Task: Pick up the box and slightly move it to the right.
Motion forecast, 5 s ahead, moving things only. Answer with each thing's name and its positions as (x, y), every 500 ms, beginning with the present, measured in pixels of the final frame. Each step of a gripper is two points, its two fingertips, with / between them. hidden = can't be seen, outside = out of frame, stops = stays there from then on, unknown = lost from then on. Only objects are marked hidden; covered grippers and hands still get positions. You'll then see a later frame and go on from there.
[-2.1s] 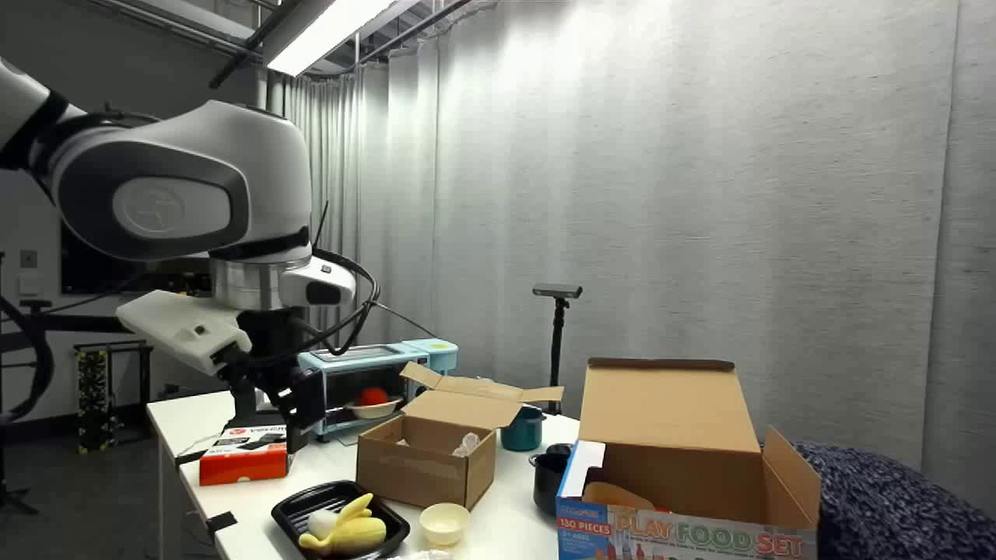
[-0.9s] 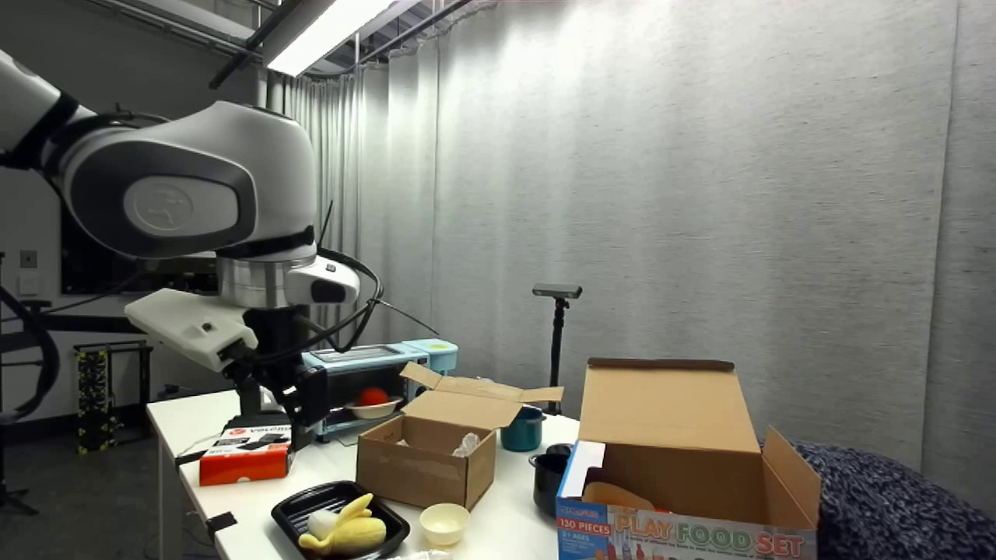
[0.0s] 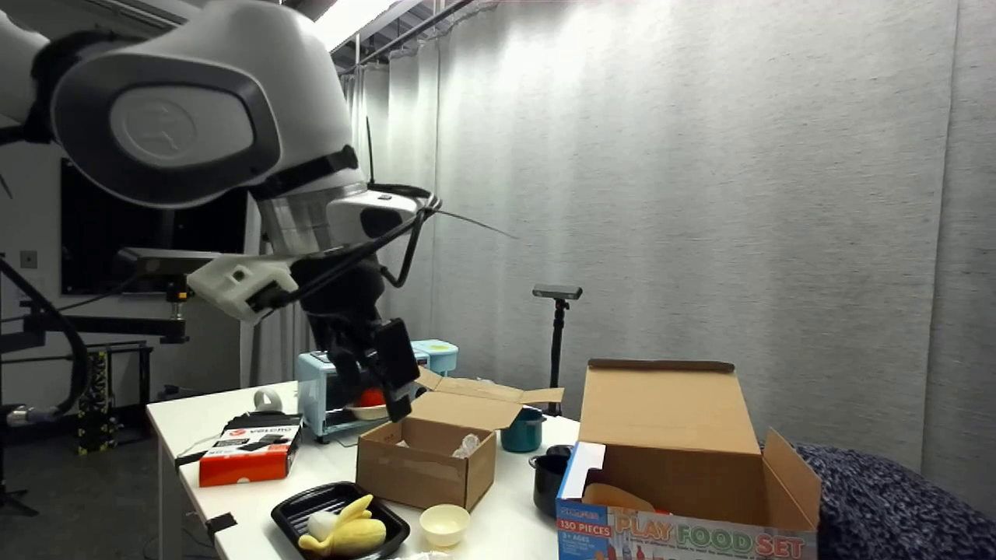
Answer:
gripper: (399, 414)/(354, 388) (440, 424)/(384, 383) (440, 424)/(384, 383) (439, 425)/(383, 384) (452, 422)/(395, 382) (462, 421)/(403, 381) (463, 419)/(404, 380) (463, 419)/(404, 381) (483, 408)/(418, 373) (573, 387)/(494, 363) (620, 410)/(541, 385)

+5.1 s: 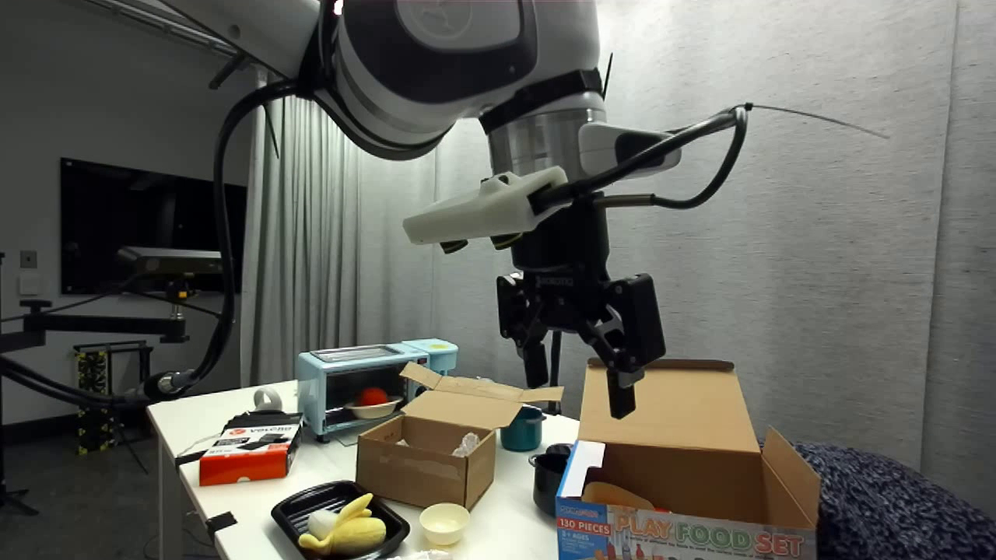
play food set cardboard box: (683, 474) (683, 474) (683, 474) (683, 474) (683, 474) (683, 474) (683, 474) (683, 474) (679, 474) (668, 472) (665, 464)
gripper: (620, 413)/(541, 387) (620, 421)/(555, 389) (633, 434)/(579, 404) (660, 450)/(612, 420) (664, 456)/(618, 426) (683, 484)/(638, 452) (686, 518)/(647, 482) (696, 547)/(667, 516) (689, 549)/(682, 542) (691, 527)/(690, 525) (688, 489)/(687, 487)

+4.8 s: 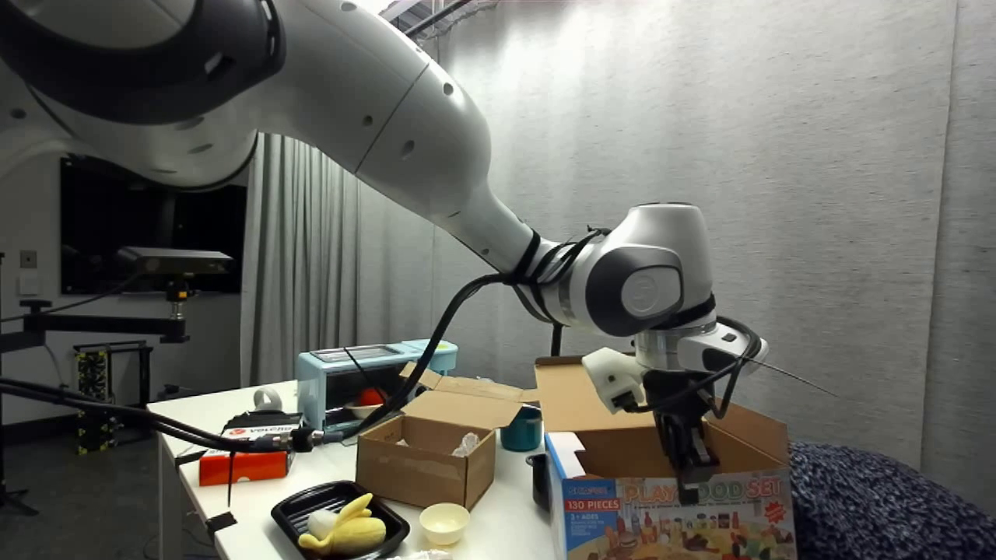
play food set cardboard box: (661, 471) (672, 456) (688, 451) (680, 446) (642, 465) (612, 494) (597, 511) (594, 521) (591, 530) stops
gripper: (688, 503)/(687, 501) (697, 479)/(696, 477) (731, 484)/(729, 482) (728, 472)/(726, 470) (722, 495)/(719, 493) outside outside outside outside outside outside

